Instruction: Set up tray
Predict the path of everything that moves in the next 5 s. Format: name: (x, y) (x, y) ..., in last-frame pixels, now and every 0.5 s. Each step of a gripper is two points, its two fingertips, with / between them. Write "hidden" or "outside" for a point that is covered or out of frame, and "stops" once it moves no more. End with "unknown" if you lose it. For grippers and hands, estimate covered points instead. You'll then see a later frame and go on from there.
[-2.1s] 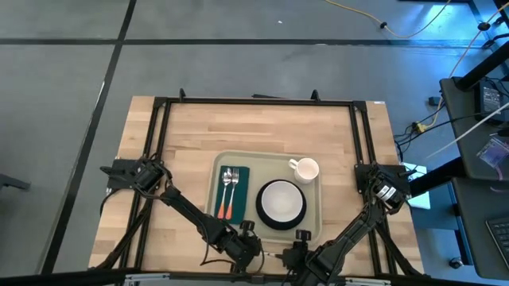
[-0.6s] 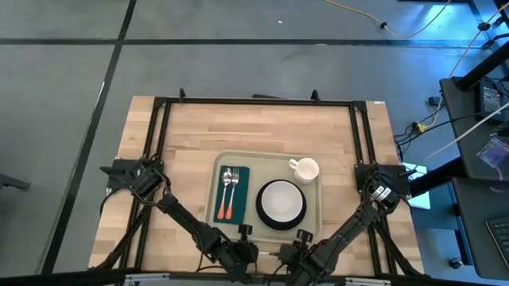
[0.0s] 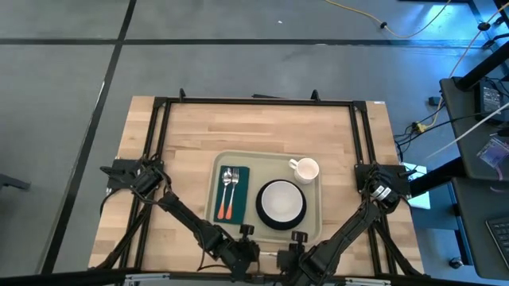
orange-handled knife: (262, 253) (262, 253) (262, 253) (261, 254) (261, 254) (261, 254) (260, 255) (258, 254) (257, 255) (252, 256) (246, 257)
robot's left gripper: (256, 253)/(255, 257) (255, 253)/(255, 255) (255, 252)/(255, 254) (254, 254)/(254, 254) (254, 254)/(254, 254) (254, 256)/(253, 261) (246, 254)/(245, 261) (239, 253)/(238, 260) (237, 254)/(237, 256) stops

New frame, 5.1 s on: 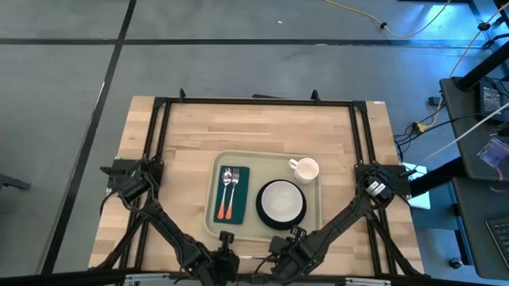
orange-handled knife: (245, 257) (243, 256) (243, 256) (245, 257) (249, 259) (253, 261) (255, 262) (256, 264) stops
robot's left gripper: (235, 257)/(235, 257) (238, 255)/(238, 259) (237, 254)/(237, 258) (237, 255)/(237, 257) (238, 257)/(238, 259) (239, 258)/(239, 260) (239, 266)/(239, 267) stops
robot's right gripper: (281, 257)/(284, 250) (281, 258)/(283, 251) (272, 256)/(273, 249) (272, 262)/(274, 254) (275, 267)/(275, 259) (276, 265)/(277, 259) (277, 264)/(277, 264) (273, 264)/(273, 259) (272, 266)/(272, 253) (275, 270)/(275, 260) (275, 269)/(275, 265)

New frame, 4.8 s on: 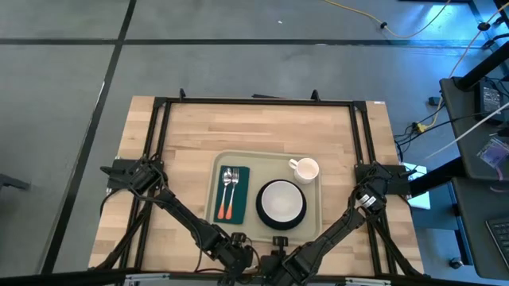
robot's left gripper: (240, 266)/(240, 266) (242, 263)/(242, 265) (239, 255)/(238, 259) (236, 258)/(234, 263) (232, 270)/(229, 277) (231, 263)/(229, 271) (229, 263)/(229, 267) (232, 259)/(232, 261) (235, 255)/(235, 256) (236, 255)/(236, 255) (233, 261)/(232, 266)
robot's right gripper: (274, 270)/(274, 264) (275, 270)/(275, 267) (274, 268)/(274, 267) (273, 268)/(273, 268) (272, 268)/(272, 268) (272, 267)/(272, 267) (271, 266)/(271, 266) (269, 262)/(269, 262) (267, 257)/(267, 257) (267, 255)/(267, 255) (281, 259)/(281, 257)

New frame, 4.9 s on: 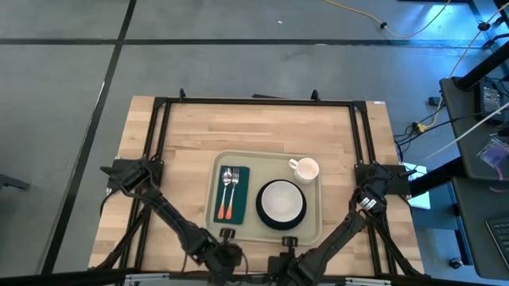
orange-handled knife: (254, 273) (253, 273) (253, 273) (251, 272) (247, 269) (239, 246) (240, 201) (247, 172) (245, 182) (245, 190) (244, 192)
robot's left gripper: (236, 259)/(236, 262) (234, 267)/(232, 276) (227, 277)/(225, 284) (227, 276)/(227, 276) (226, 262)/(226, 263) (230, 242)/(230, 243) (235, 207)/(235, 207) (240, 194)/(240, 194) (246, 206)/(247, 206) (244, 213)/(244, 213) (244, 213)/(244, 212)
robot's right gripper: (277, 261)/(277, 260) (284, 257)/(285, 252) (284, 257)/(284, 253) (284, 257)/(285, 253) (285, 256)/(286, 251) (304, 243)/(306, 239) (317, 209)/(318, 209) (327, 182)/(327, 182) stops

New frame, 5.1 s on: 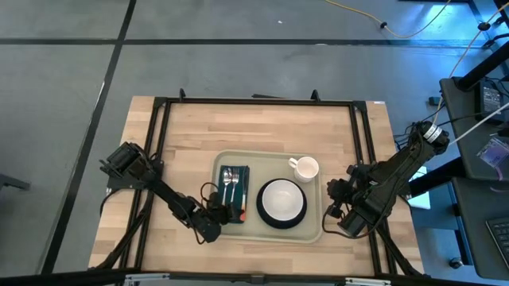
robot's left gripper: (244, 213)/(244, 213) (243, 214)/(244, 214) (240, 215)/(242, 215) (240, 216)/(241, 215) (234, 211)/(235, 211) (235, 209)/(237, 208) (244, 198)/(244, 200) (248, 180)/(248, 182) (253, 169)/(253, 171) (253, 169)/(253, 171) (254, 164)/(253, 166)
robot's right gripper: (328, 183)/(328, 183) (328, 183)/(328, 183) (328, 184)/(328, 183) (328, 184)/(328, 184) (328, 185)/(328, 185) (328, 186)/(328, 185) (321, 184)/(321, 184) (315, 180)/(315, 180) (313, 174)/(314, 174) (312, 173)/(312, 172) (307, 171)/(308, 171)

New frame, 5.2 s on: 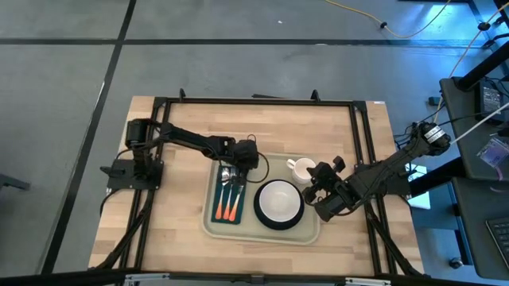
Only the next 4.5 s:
robot's left gripper: (254, 167)/(254, 169) (252, 168)/(252, 169) (250, 166)/(249, 168) (245, 163)/(245, 165) (243, 162)/(243, 163) (243, 161)/(243, 162) (235, 169)/(235, 171) (232, 201)/(231, 202) (233, 207)/(232, 213) (234, 205)/(232, 212)

